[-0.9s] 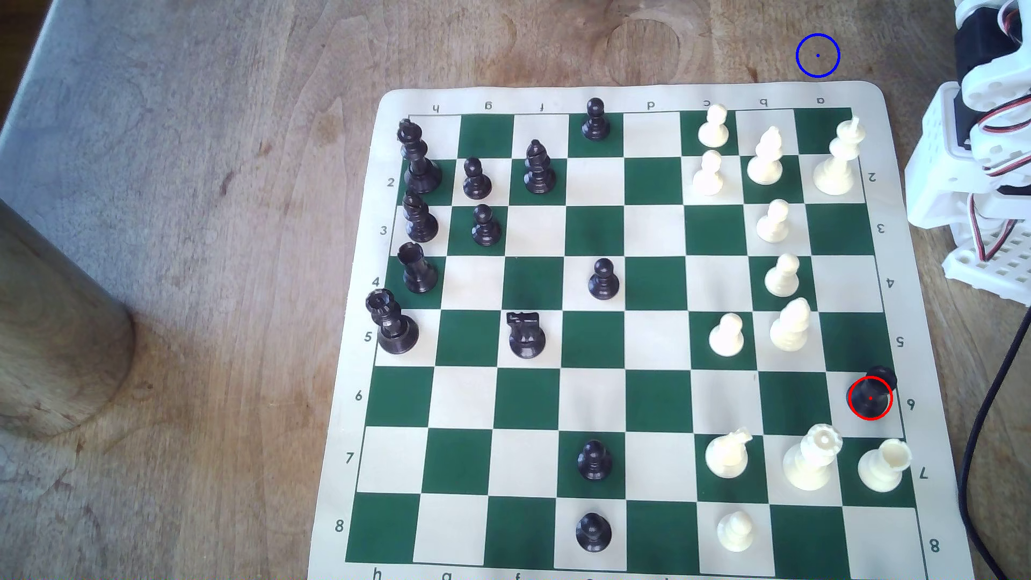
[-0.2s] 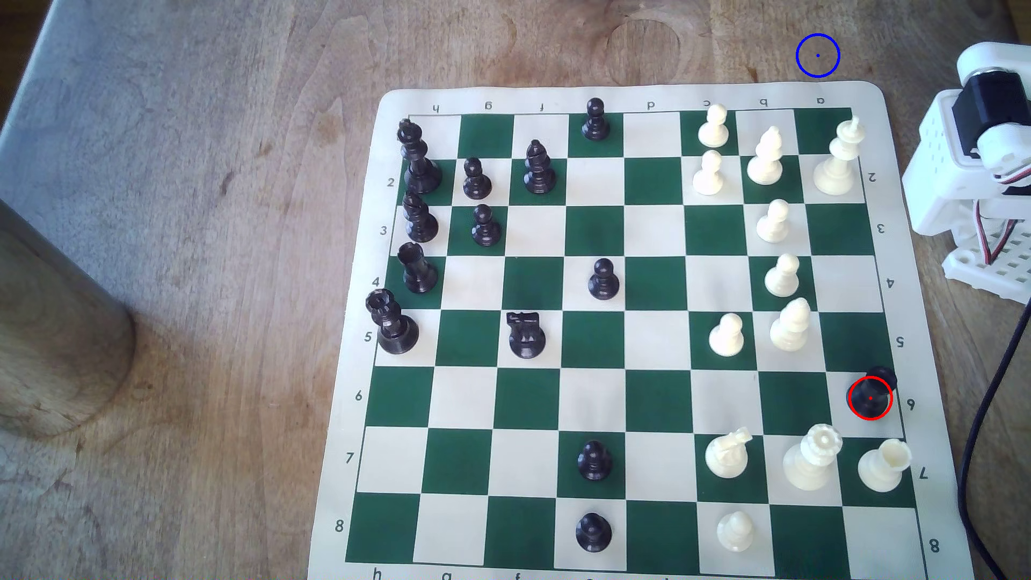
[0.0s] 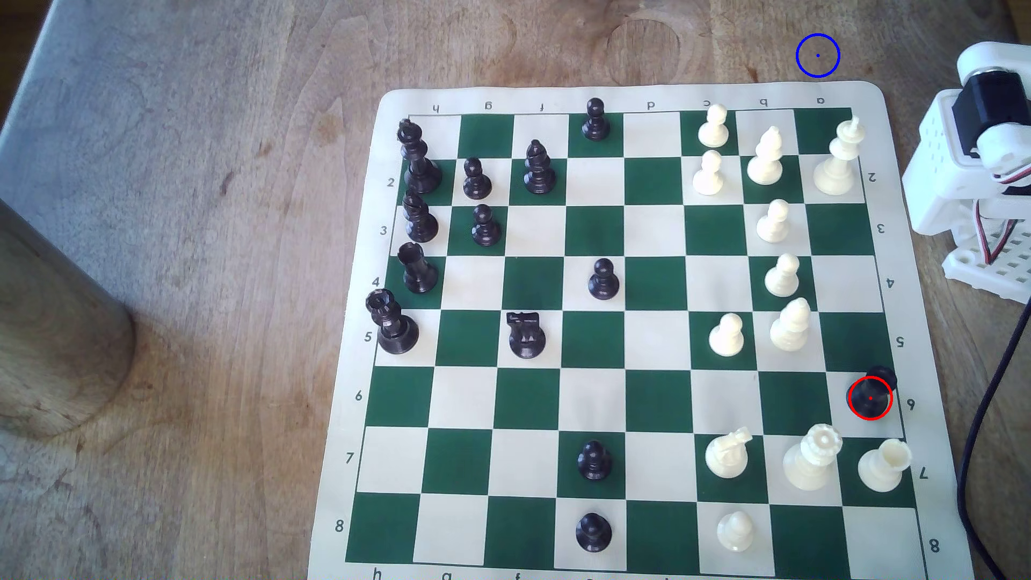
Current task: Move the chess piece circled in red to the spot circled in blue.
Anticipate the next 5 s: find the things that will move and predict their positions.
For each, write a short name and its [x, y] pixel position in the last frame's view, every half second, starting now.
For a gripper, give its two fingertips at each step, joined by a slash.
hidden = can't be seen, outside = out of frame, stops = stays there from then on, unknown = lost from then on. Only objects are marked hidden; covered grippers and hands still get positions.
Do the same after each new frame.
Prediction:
black chess pawn: [872, 393] [872, 393] [872, 393] [872, 393] [872, 393] [872, 393] [872, 393] [862, 377] [816, 296] [771, 102] [799, 28]
gripper: outside [848, 76]/[866, 104] [908, 236]/[957, 269] [883, 327]/[927, 356] [871, 351]/[912, 379] [864, 376]/[893, 396] [862, 385]/[886, 403] [861, 395]/[875, 406] [826, 327]/[840, 340] [763, 60]/[762, 74] outside/[793, 1]

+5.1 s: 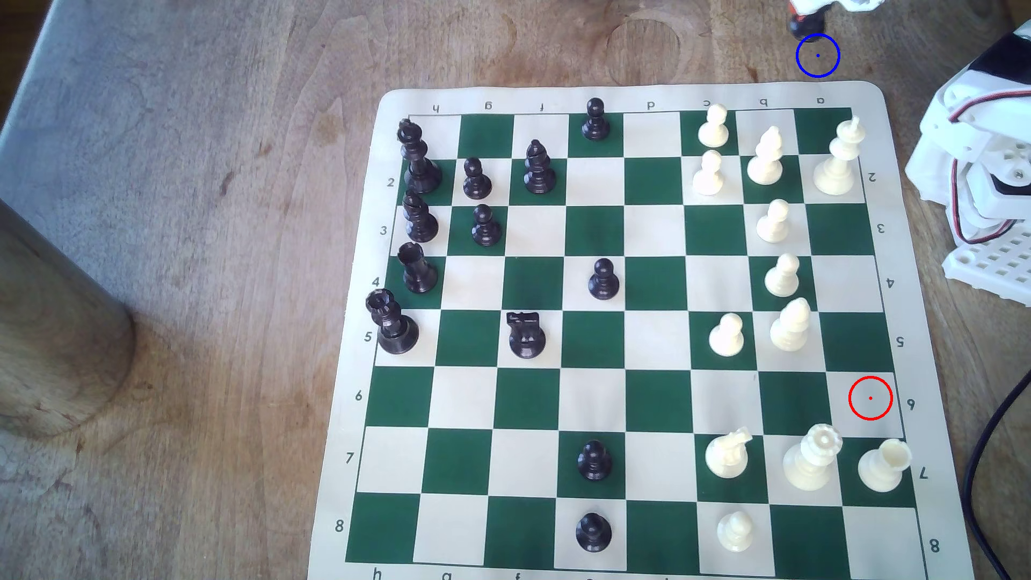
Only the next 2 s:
black chess pawn: [809, 21] [814, 36] [818, 52] stops
gripper: outside [832, 5]/[822, 12] [815, 23]/[805, 30] [811, 31]/[802, 38] [813, 31]/[793, 45]

